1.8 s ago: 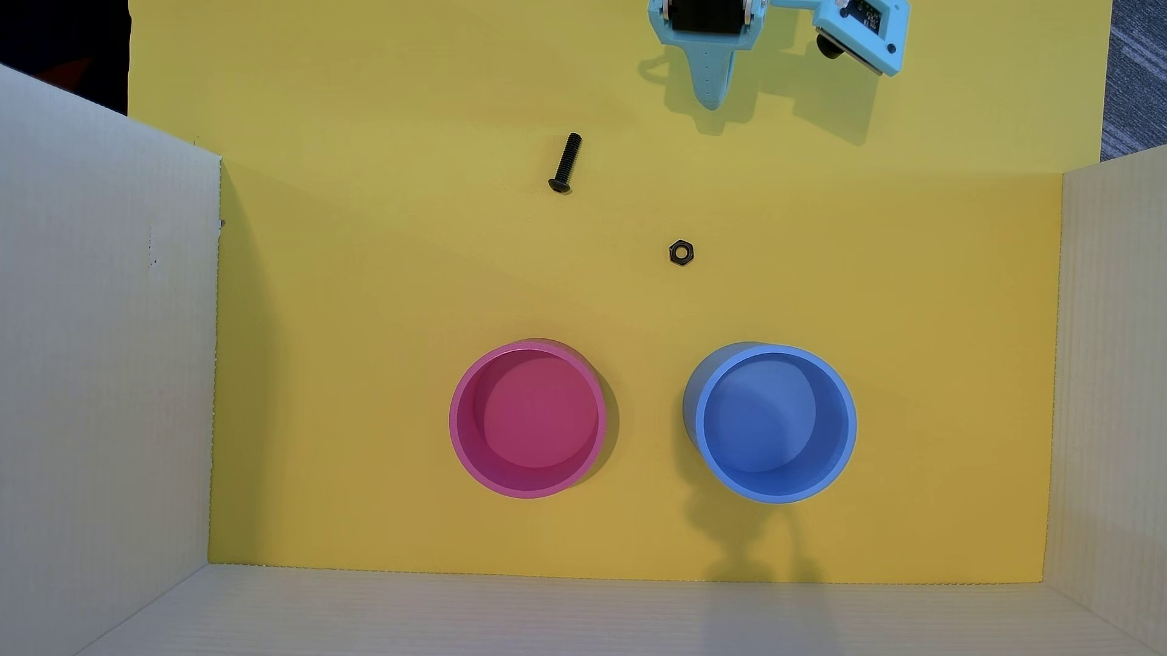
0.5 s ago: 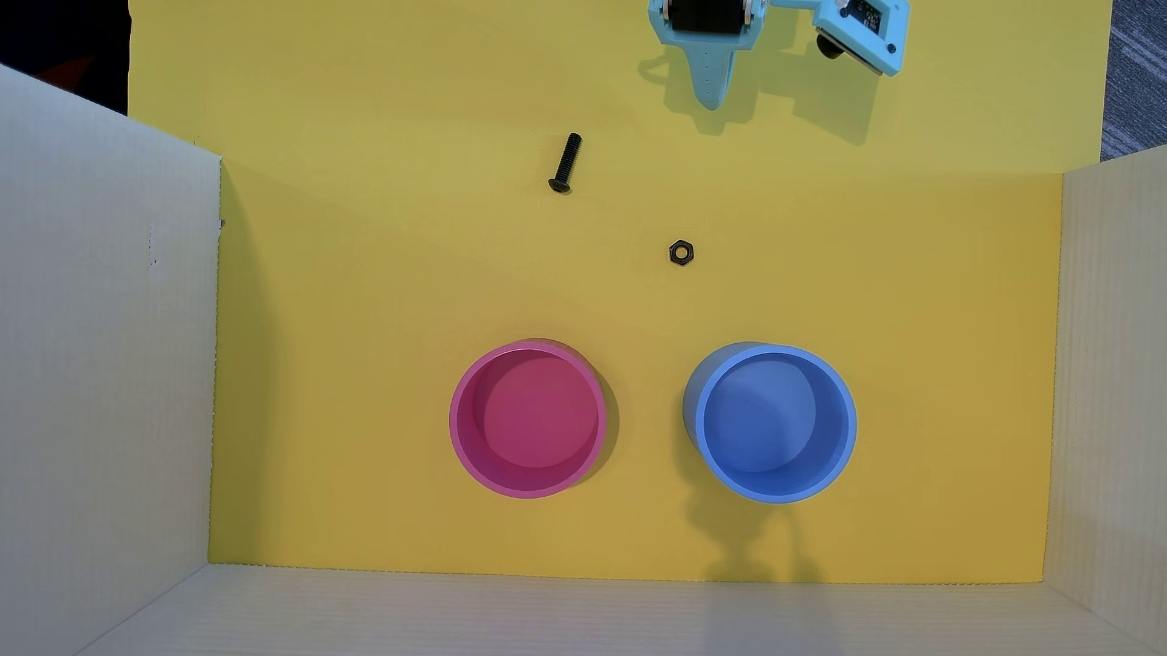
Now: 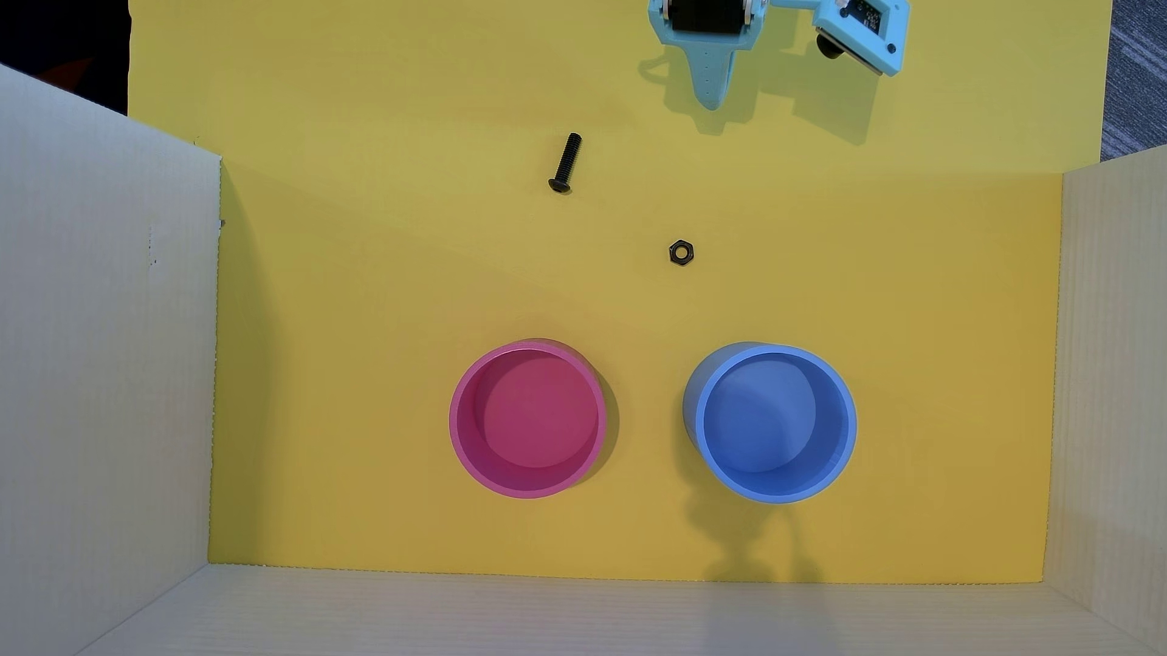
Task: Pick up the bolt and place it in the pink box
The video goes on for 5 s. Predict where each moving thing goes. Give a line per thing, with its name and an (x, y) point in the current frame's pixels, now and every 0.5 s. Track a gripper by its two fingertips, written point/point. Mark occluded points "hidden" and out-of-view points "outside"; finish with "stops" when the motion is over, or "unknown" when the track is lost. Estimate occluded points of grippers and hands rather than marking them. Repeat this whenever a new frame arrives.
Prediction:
gripper: (702, 77)/(702, 78) (702, 77)/(702, 78) (702, 77)/(702, 78) (702, 77)/(702, 78) (702, 77)/(702, 78) (701, 77)/(701, 77) (659, 105)/(659, 105) (677, 109)/(677, 109) (664, 107)/(663, 109) (647, 118)/(646, 120) (616, 152)/(615, 154)

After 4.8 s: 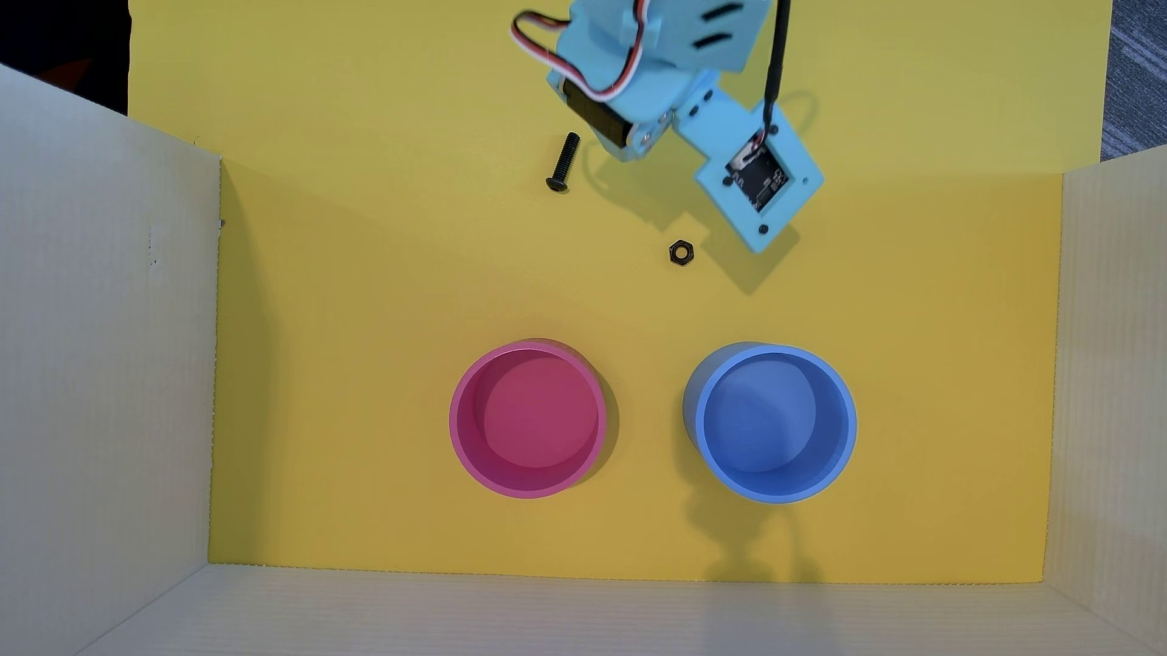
black bolt: (565, 164) (565, 164) (565, 164) (565, 164) (565, 164) (581, 168) (588, 171) (585, 171) hidden (563, 253) (535, 333)
gripper: (634, 136)/(633, 138) (564, 145)/(562, 147) (574, 142)/(572, 144) (588, 146)/(559, 173) (591, 138)/(561, 166) (593, 136)/(564, 164) (593, 136)/(564, 163) (596, 127)/(568, 155) (593, 136)/(590, 139) (565, 223)/(562, 226) (538, 310)/(535, 313)

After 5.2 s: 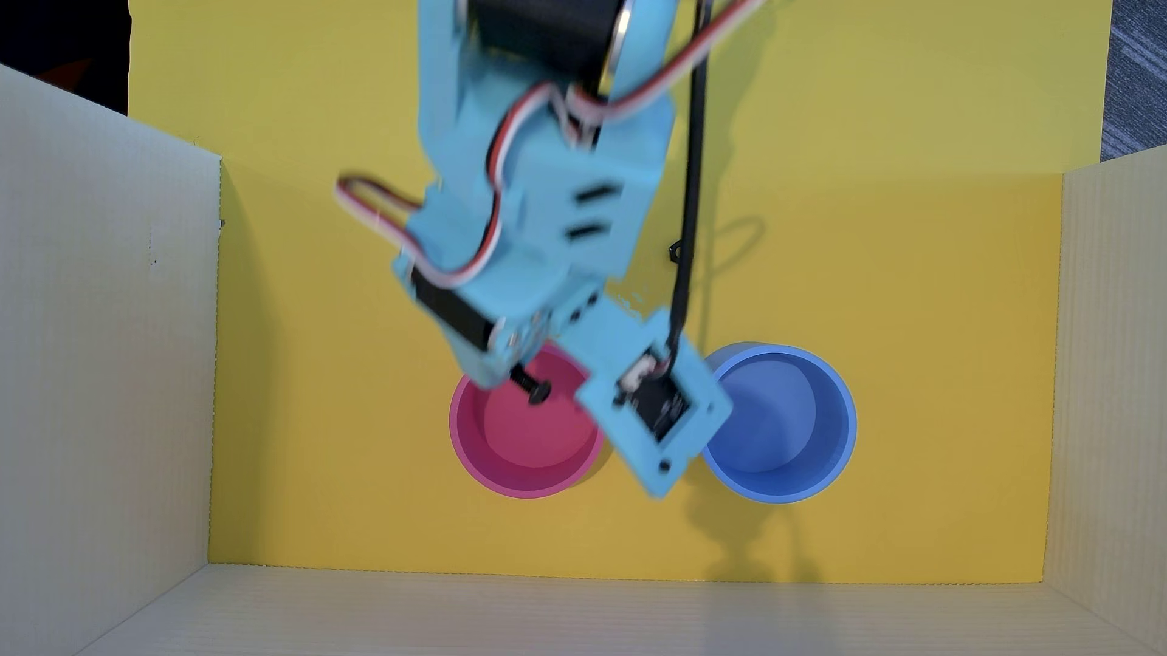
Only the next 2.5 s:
black bolt: (522, 377) (511, 412) (534, 428) (552, 441) stops
gripper: (525, 362)/(521, 366) (519, 397)/(500, 422) (612, 291)/(611, 292) (678, 207)/(678, 207) (676, 167)/(676, 167) (684, 100)/(684, 100)

